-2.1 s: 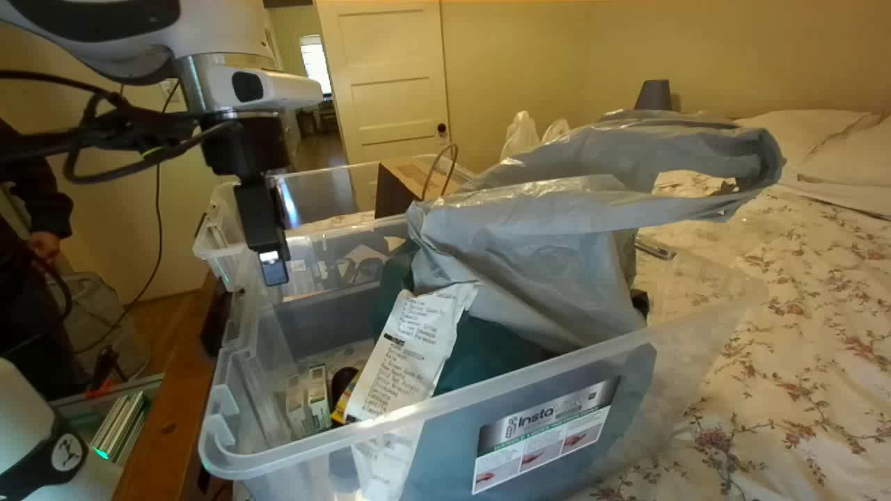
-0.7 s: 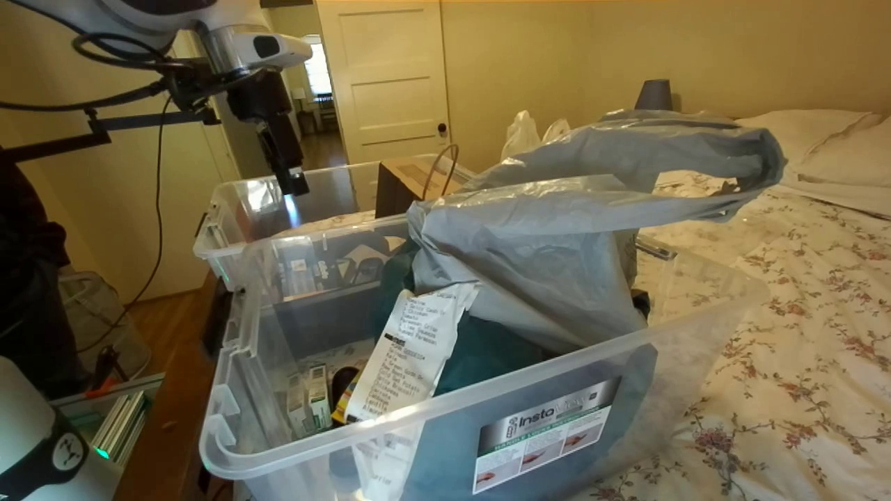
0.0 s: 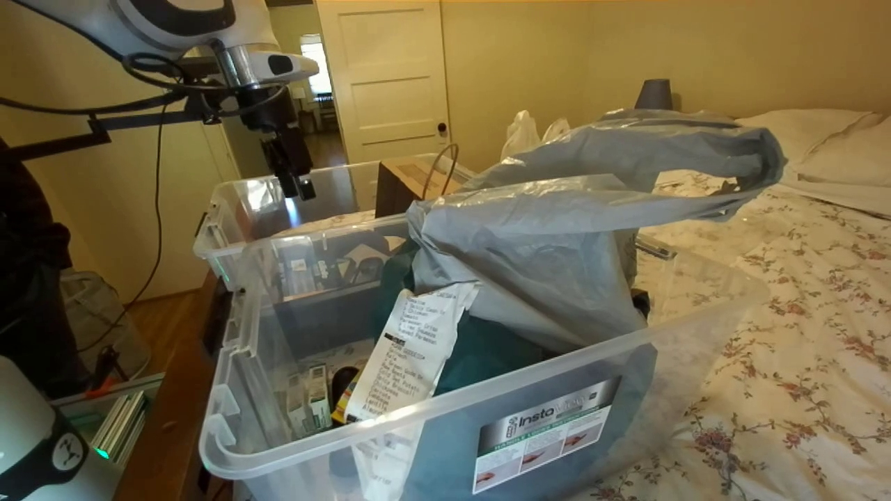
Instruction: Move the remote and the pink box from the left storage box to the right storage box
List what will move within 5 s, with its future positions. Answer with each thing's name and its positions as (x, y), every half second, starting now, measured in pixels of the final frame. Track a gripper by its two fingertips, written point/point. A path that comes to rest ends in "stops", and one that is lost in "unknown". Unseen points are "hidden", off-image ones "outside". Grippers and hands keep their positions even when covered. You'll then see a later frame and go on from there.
black remote: (359, 273) (359, 273) (359, 273) (359, 273) (359, 273) (359, 273) (359, 273) (359, 274) (357, 267) (348, 243) (333, 208)
gripper: (309, 199)/(294, 197) (330, 213)/(302, 212) (356, 223)/(321, 223) (362, 215)/(327, 218) (378, 239)/(342, 245) (386, 251)/(350, 256) (383, 274)/(347, 277) (390, 276)/(356, 278) (388, 278)/(362, 279) (372, 233)/(346, 237) (349, 198)/(324, 206)

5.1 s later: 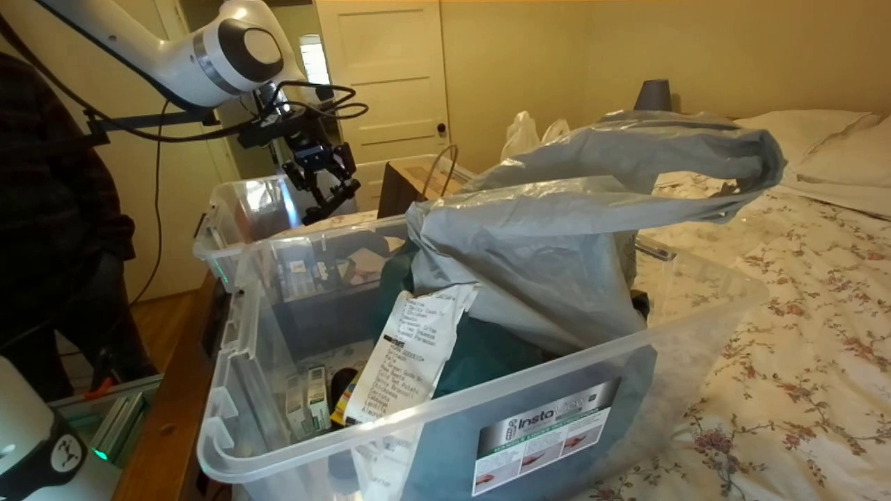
black remote: (331, 203) (343, 185) (327, 220) (334, 308) (354, 367) stops
gripper: (351, 197)/(326, 204) (371, 166)/(348, 179) (349, 209)/(335, 224) (318, 243)/(315, 257) (331, 176)/(320, 194) (349, 181)/(328, 192) (369, 230)/(344, 230) (348, 258)/(336, 256) (329, 267)/(324, 262) (338, 285)/(340, 284) (350, 298)/(351, 298)

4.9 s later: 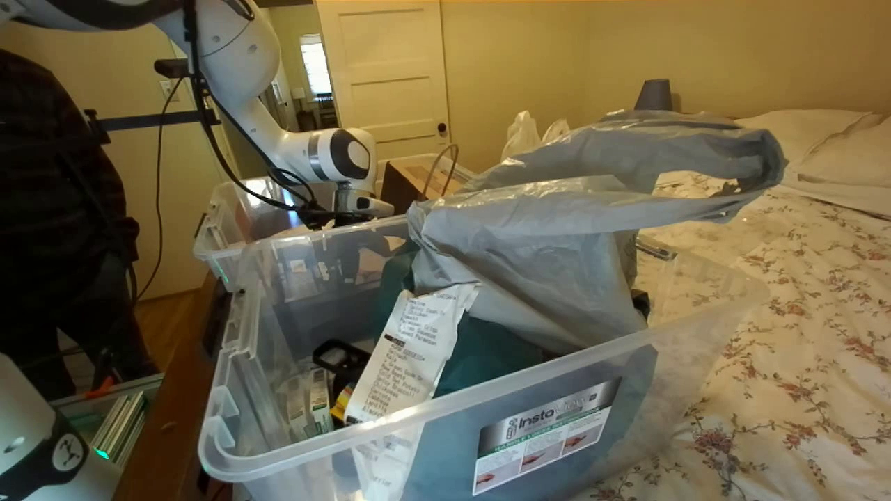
gripper: (349, 298)/(350, 297) (351, 300)/(352, 300) (354, 294)/(355, 295) (355, 287)/(355, 287) (354, 252)/(354, 252) (352, 248)/(355, 252) (332, 275)/(342, 278) (328, 278)/(332, 275) (302, 291)/(310, 286) (293, 295)/(303, 289) (303, 308)/(311, 298)

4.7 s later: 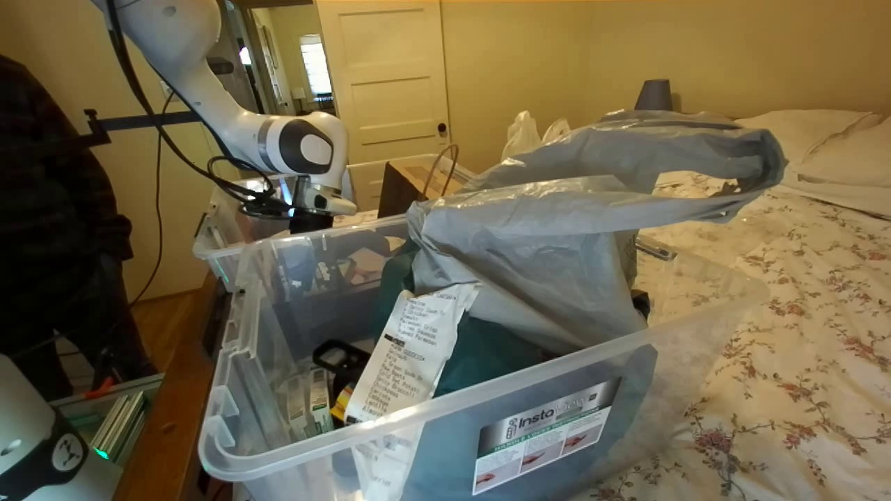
yellow and white box: (317, 276) (317, 276) (317, 276) (317, 276) (313, 272) (316, 248) (327, 190) (340, 175) (336, 228) (325, 312) (316, 373)
gripper: (297, 299)/(306, 291) (307, 314)/(314, 302) (306, 314)/(312, 301) (302, 317)/(305, 306) (299, 308)/(304, 301) (292, 268)/(303, 265) (306, 221)/(321, 219) (317, 206)/(335, 205) (342, 209)/(365, 206) (300, 261)/(332, 261) (261, 259)/(323, 265)

